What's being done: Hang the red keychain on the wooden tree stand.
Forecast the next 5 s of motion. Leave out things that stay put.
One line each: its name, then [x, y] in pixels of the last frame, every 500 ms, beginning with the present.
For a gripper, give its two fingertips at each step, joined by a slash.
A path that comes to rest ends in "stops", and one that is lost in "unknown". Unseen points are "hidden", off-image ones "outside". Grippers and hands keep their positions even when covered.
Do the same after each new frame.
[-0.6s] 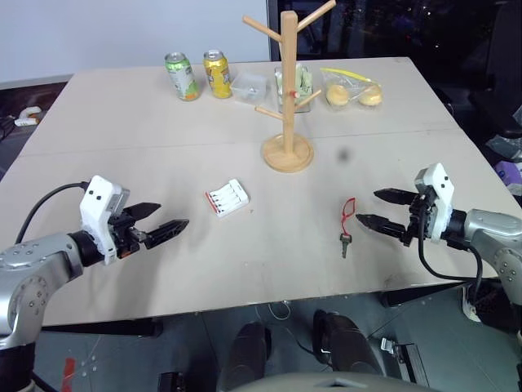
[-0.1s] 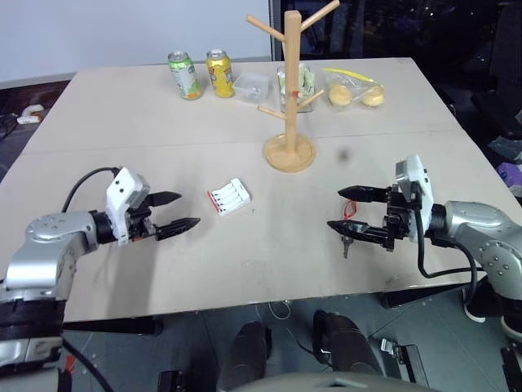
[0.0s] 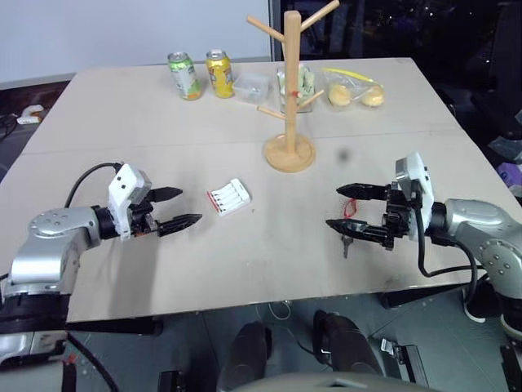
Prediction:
white battery charger: [228, 198] [221, 195] [213, 192] [170, 191] [56, 205] [61, 207] [61, 208] [51, 213] [51, 213] [51, 213] hidden
red keychain with key: [347, 227] [347, 227] [347, 227] [347, 227] [347, 227] [347, 227] [347, 227] [343, 225] [341, 224] [329, 212] [314, 154]
left gripper: [183, 191]/[202, 215] [184, 192]/[205, 212] [186, 193]/[207, 209] [156, 196]/[176, 206] [63, 214]/[78, 213] [57, 204]/[80, 199] [71, 166]/[117, 172] [242, 178]/[259, 215] [247, 178]/[263, 216] [240, 172]/[259, 209] [214, 144]/[240, 176]
right gripper: [336, 190]/[325, 221] [327, 187]/[316, 220] [318, 183]/[306, 219] [310, 179]/[297, 216] [306, 175]/[290, 207] [319, 174]/[298, 201] [352, 192]/[325, 207] [349, 216]/[324, 231] [336, 212]/[321, 221] [328, 203]/[324, 207] [321, 150]/[316, 153]

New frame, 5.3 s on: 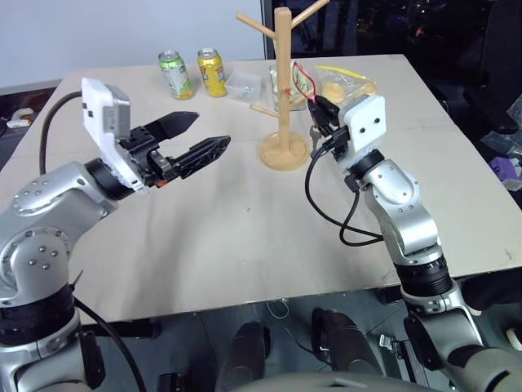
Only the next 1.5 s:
red keychain with key: [309, 105] [294, 115] [297, 117] [287, 114]
left gripper: [199, 114]/[231, 137] [211, 114]/[242, 137] [219, 113]/[250, 136] [175, 133]/[206, 157]
right gripper: [316, 96]/[309, 100] [301, 106]/[295, 109] [303, 109]/[298, 112] [341, 130]/[317, 154]

